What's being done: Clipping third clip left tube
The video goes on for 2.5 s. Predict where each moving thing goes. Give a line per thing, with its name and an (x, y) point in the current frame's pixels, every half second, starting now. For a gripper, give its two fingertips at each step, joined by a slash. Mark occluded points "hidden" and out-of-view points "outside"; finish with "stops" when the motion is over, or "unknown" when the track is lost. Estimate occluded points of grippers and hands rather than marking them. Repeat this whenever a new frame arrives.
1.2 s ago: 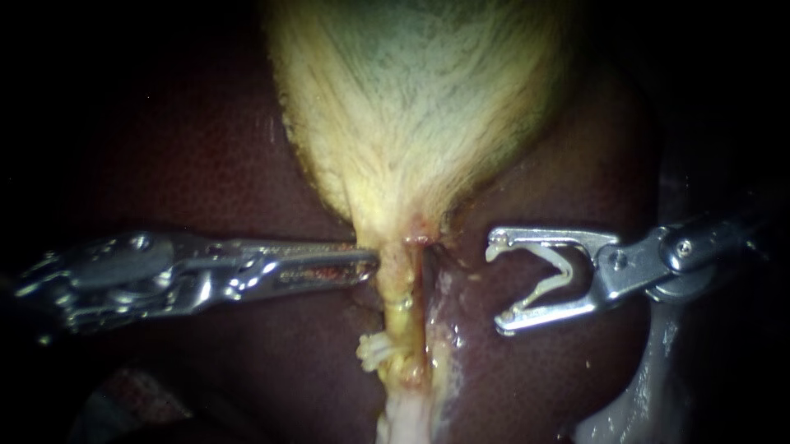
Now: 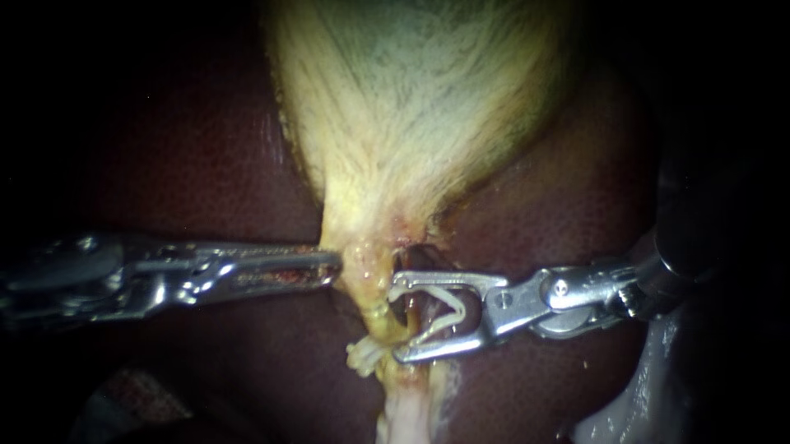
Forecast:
white surgical clip: (428, 313) (409, 320) (390, 326) (375, 327) (372, 315) (370, 313)
right gripper: (394, 279)/(396, 355) (373, 285)/(377, 362) (352, 291)/(358, 368) (336, 293)/(344, 368) (331, 302)/(331, 331) (330, 305)/(327, 322)

